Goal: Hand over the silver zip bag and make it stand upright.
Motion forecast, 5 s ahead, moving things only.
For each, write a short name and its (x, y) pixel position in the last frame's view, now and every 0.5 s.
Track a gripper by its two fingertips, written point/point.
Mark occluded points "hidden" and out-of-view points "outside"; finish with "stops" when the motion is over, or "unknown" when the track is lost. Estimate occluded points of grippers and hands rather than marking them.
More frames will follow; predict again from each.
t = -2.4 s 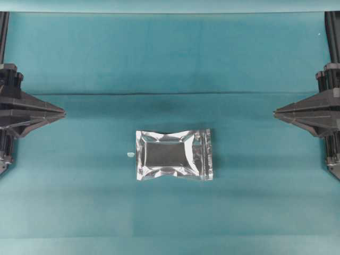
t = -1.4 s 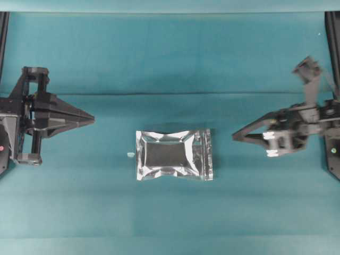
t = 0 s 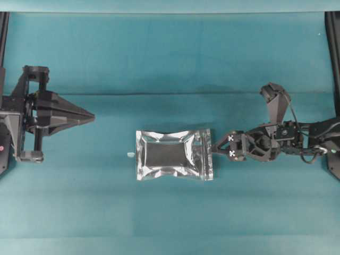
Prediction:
silver zip bag: (174, 155) (174, 155) (174, 155) (173, 155) (172, 155) (172, 154) (176, 152) (186, 148) (183, 146) (179, 143) (178, 142)
robot's left gripper: (96, 116)/(96, 116) (96, 116)/(96, 116) (96, 116)/(96, 116) (95, 115)/(95, 116) (95, 115)/(95, 116) (95, 115)/(95, 116) (95, 115)/(95, 116) (95, 116)/(95, 116) (84, 115)/(84, 115) (82, 117)/(81, 118) (84, 114)/(84, 116)
robot's right gripper: (211, 147)/(230, 147) (204, 150)/(223, 150) (191, 150)/(211, 151) (182, 151)/(201, 151) (193, 153)/(198, 154) (195, 152)/(197, 152) (192, 149)/(194, 148) (198, 133)/(199, 131) (187, 139)/(187, 137) (178, 133)/(177, 130) (177, 138)/(177, 135)

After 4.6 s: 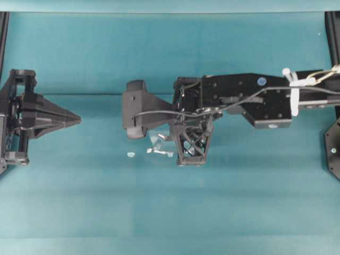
robot's left gripper: (82, 118)/(82, 118) (85, 113)/(85, 118) (103, 113)/(103, 147) (125, 122)/(126, 152) (151, 127)/(154, 156) (168, 123)/(172, 151) (176, 123)/(180, 151) (178, 126)/(182, 149) (178, 134)/(180, 147) (178, 135)/(180, 147) (177, 137)/(179, 148)
robot's right gripper: (177, 133)/(177, 130) (177, 138)/(177, 135) (176, 138)/(176, 136) (177, 138)/(177, 135) (177, 136)/(177, 134) (177, 136)/(177, 134) (177, 136)/(177, 134) (177, 136)/(177, 134) (177, 136)/(177, 133) (179, 137)/(179, 133) (178, 160)/(176, 123)

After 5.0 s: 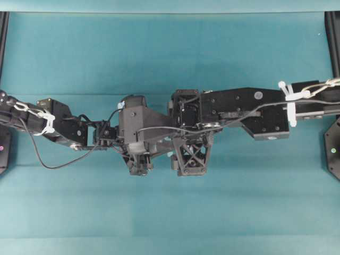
robot's right gripper: (178, 160)/(176, 123) (184, 152)/(184, 112) (213, 149)/(217, 109) (238, 147)/(240, 107) (258, 147)/(258, 106) stops

